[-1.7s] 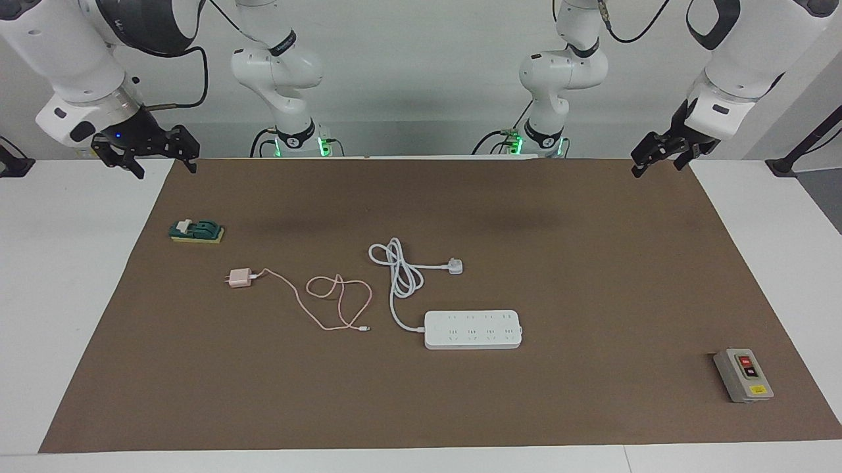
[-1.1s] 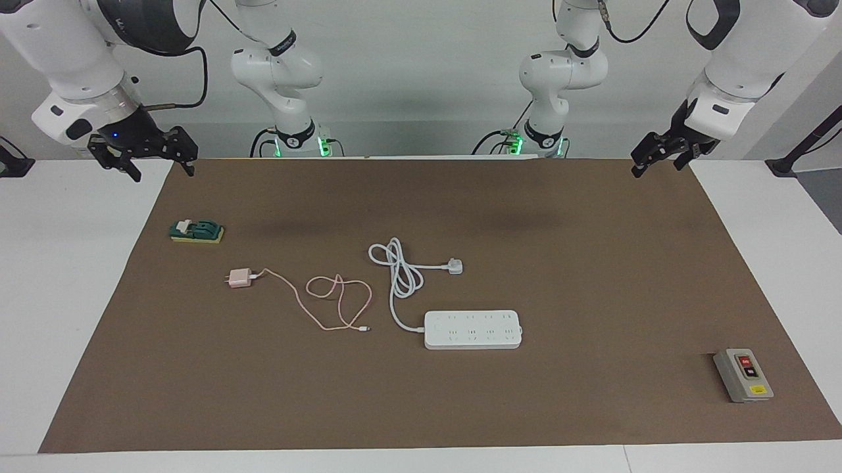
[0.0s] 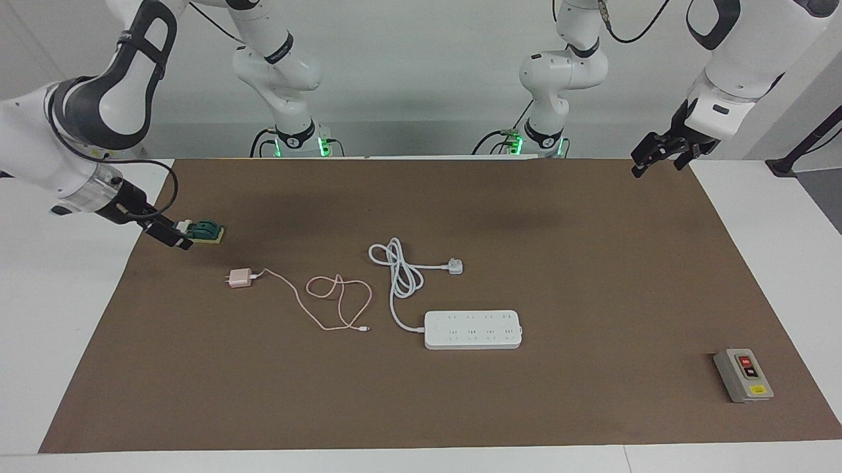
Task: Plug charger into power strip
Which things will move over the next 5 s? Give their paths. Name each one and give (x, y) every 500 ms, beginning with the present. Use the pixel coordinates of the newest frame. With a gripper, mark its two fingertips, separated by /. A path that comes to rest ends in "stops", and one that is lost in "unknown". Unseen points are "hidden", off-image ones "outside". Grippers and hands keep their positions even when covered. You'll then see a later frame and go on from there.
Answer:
pink charger with cable: (239, 277) (239, 277) (239, 277) (239, 277) (239, 277) (240, 276) (247, 271) (271, 261) (341, 245) (419, 228) (474, 212)
robot's left gripper: (638, 173)/(677, 166) (637, 172)/(675, 165) (628, 171)/(668, 165) (602, 166)/(644, 163) (591, 158)/(628, 159) (582, 153)/(617, 157) (553, 159)/(585, 167) (545, 157)/(573, 166) (556, 141)/(567, 158) (550, 157)/(551, 181) (522, 184)/(521, 213)
robot's right gripper: (171, 228)/(189, 246) (211, 258)/(213, 285) (226, 265)/(225, 295) (234, 261)/(234, 290) (238, 264)/(237, 291) (242, 268)/(242, 287) (248, 271)/(248, 286) (269, 257)/(271, 274) (338, 239)/(340, 258) (423, 224)/(426, 243) (471, 205)/(474, 224)

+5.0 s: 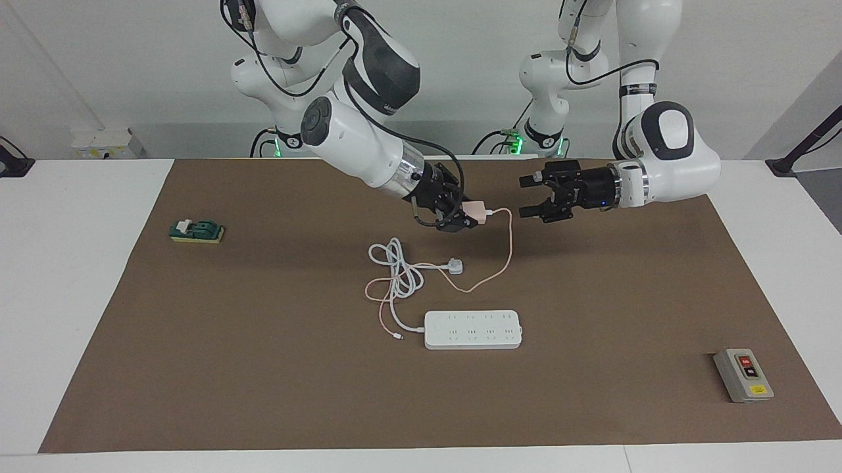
pink charger with cable: (474, 212) (490, 207) (491, 206) (491, 206) (491, 206) (491, 206) (491, 206) (497, 207) (513, 211) (520, 228) (519, 265)
robot's left gripper: (522, 184)/(521, 213) (498, 191)/(493, 220) (494, 183)/(486, 212) (493, 187)/(486, 212) (491, 195)/(486, 213) (488, 199)/(485, 209) (488, 199)/(485, 209) (489, 197)/(488, 208) (511, 202)/(513, 213) (519, 218)/(525, 229) (517, 261)/(526, 271)
robot's right gripper: (471, 205)/(474, 224) (487, 199)/(490, 217) (486, 200)/(489, 218) (486, 200)/(489, 218) (486, 200)/(489, 218) (486, 200)/(489, 218) (486, 199)/(490, 219) (477, 193)/(481, 230) (411, 216)/(406, 258) (346, 227)/(350, 263) (274, 221)/(299, 243)

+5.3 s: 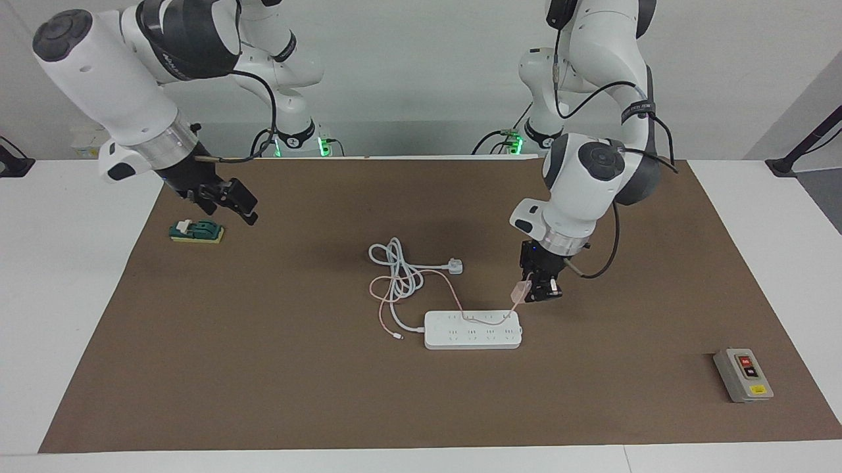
pink charger with cable: (521, 290) (522, 307) (515, 311) (511, 312) (509, 313) stops
robot's left gripper: (525, 288)/(530, 300) (531, 307)/(534, 319) (522, 309)/(523, 320) (518, 310)/(519, 322) (516, 310)/(518, 322) (514, 307)/(515, 318) stops
robot's right gripper: (214, 211)/(252, 221) (171, 176)/(219, 173) (161, 171)/(211, 171) (162, 174)/(212, 174) (165, 175)/(215, 174) (168, 175)/(218, 174) stops

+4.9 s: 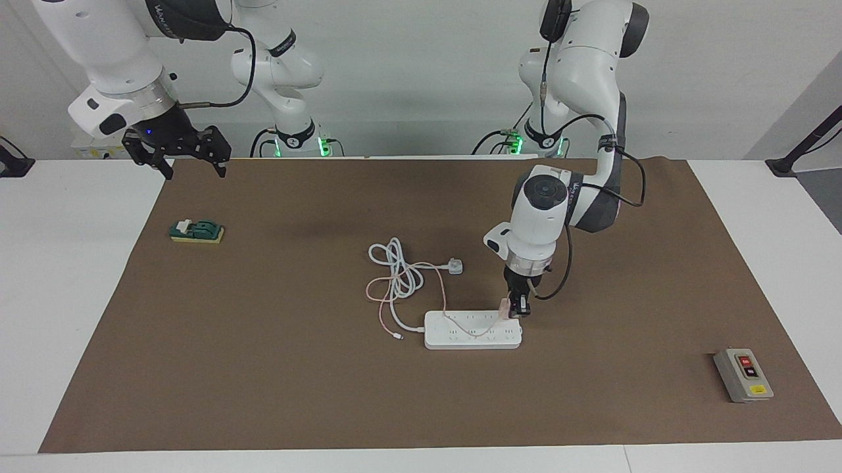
robot's left gripper: (512, 305)/(514, 316) (512, 305)/(514, 317) (511, 307)/(513, 318) (511, 307)/(513, 319) (511, 308)/(512, 320) (504, 310)/(506, 323) (504, 297)/(512, 333) (531, 266)/(549, 302) (576, 199)/(612, 229) (612, 169)/(661, 181) (607, 163)/(655, 171)

